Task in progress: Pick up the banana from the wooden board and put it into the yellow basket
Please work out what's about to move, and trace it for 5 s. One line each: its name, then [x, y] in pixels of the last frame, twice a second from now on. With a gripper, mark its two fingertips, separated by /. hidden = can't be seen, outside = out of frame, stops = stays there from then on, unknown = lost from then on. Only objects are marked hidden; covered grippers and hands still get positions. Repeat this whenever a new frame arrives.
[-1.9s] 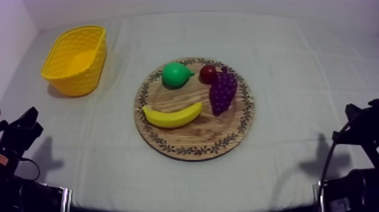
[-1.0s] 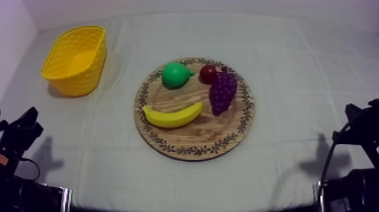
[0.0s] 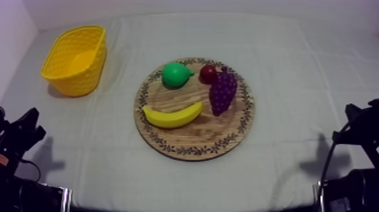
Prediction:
yellow banana: [172, 117] [172, 117] [172, 117] [172, 117] [172, 117] [172, 117] [172, 117] [172, 117] [172, 117] [170, 117] [161, 102]
robot's left gripper: [37, 112]/[37, 112] [28, 92]/[28, 92] [41, 37]/[41, 37] [109, 13]/[109, 13] [149, 70]/[149, 71] [154, 90]/[154, 91] [148, 75]/[163, 109] [151, 86]/[166, 121] [165, 95]/[176, 125] [171, 111]/[179, 132] [164, 105]/[171, 117]

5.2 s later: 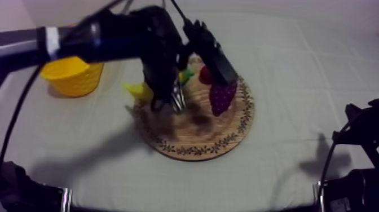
yellow banana: [156, 88] [107, 19] [75, 25] [72, 50] [77, 61] [83, 64] stops
robot's left gripper: [160, 87]/[168, 99] [118, 10]/[127, 19] [74, 24]/[84, 28] [73, 52]/[83, 55] [73, 57]/[85, 61] [71, 50]/[90, 59] [85, 45]/[87, 46] [54, 58]/[54, 58] [36, 103]/[36, 103] [39, 115]/[39, 115] [41, 111]/[41, 111]

